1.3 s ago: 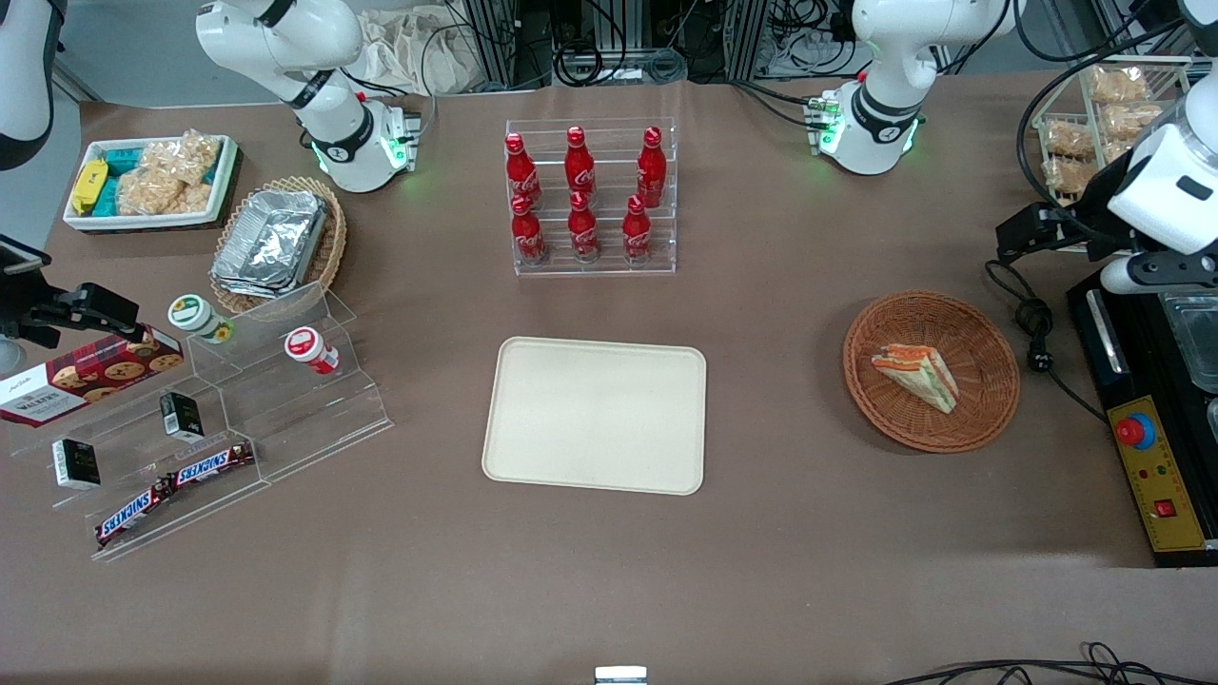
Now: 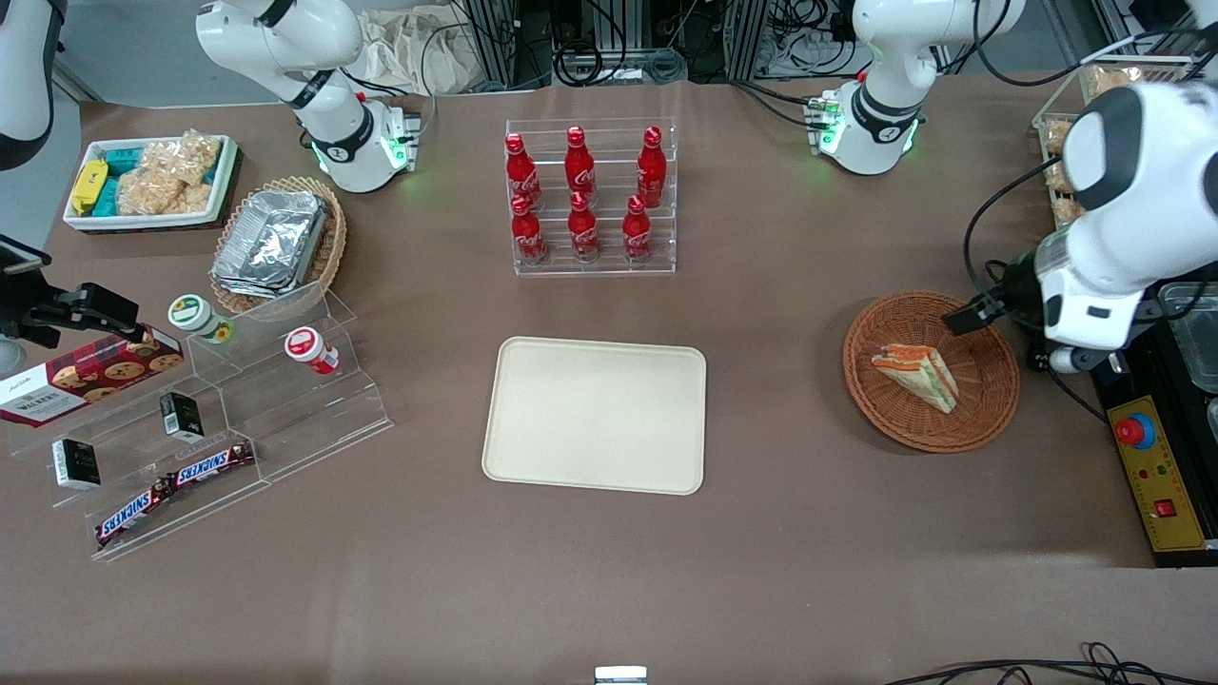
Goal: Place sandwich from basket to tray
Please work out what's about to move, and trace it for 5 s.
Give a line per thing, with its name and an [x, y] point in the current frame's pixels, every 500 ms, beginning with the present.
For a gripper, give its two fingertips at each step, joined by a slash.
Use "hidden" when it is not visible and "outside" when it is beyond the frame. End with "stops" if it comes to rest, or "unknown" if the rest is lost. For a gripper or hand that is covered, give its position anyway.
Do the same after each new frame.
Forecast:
triangular sandwich: [917, 375] [917, 375] [917, 375] [917, 375] [929, 361] [907, 351] [783, 367] [701, 391] [683, 407] stops
gripper: [951, 330]/[1000, 296] [917, 355]/[952, 319] [907, 379]/[935, 340] [905, 384]/[926, 352] [922, 377]/[931, 363] [908, 340]/[919, 333] [757, 347]/[770, 345] [684, 367]/[695, 368] [676, 393]/[687, 394] [660, 402]/[697, 403] [705, 417]/[765, 409]

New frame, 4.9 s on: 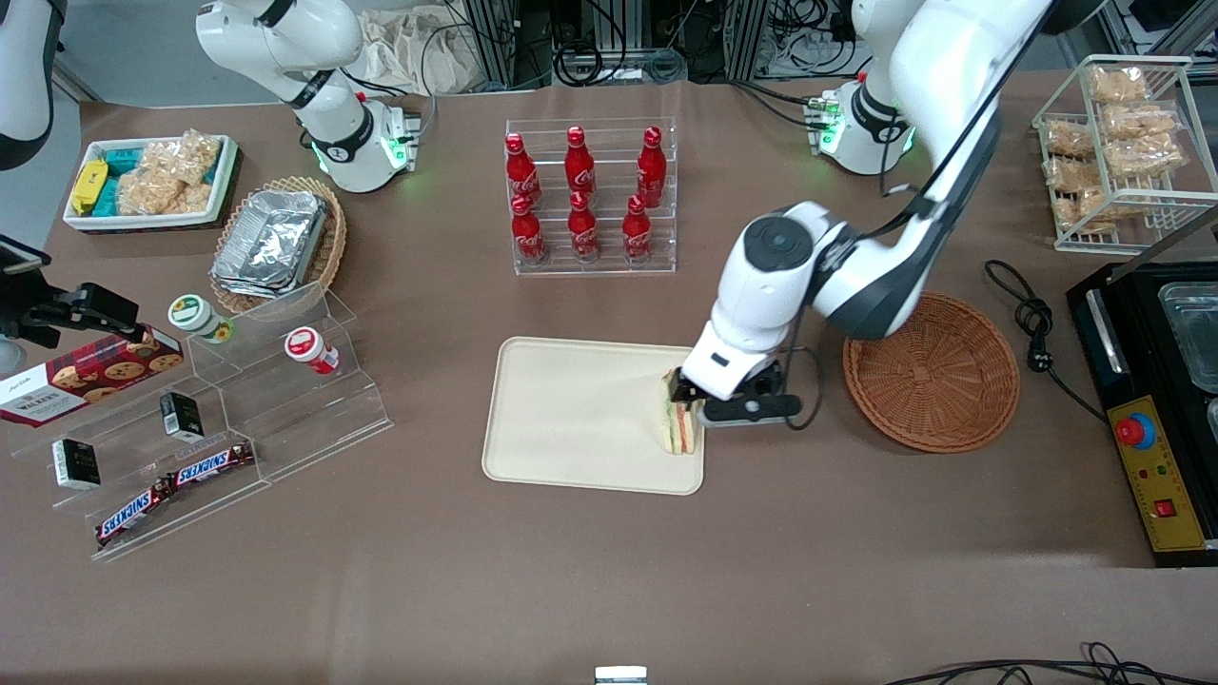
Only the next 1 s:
gripper: [687, 415]/[745, 410] [762, 384]/[827, 374] [882, 301]/[955, 291]

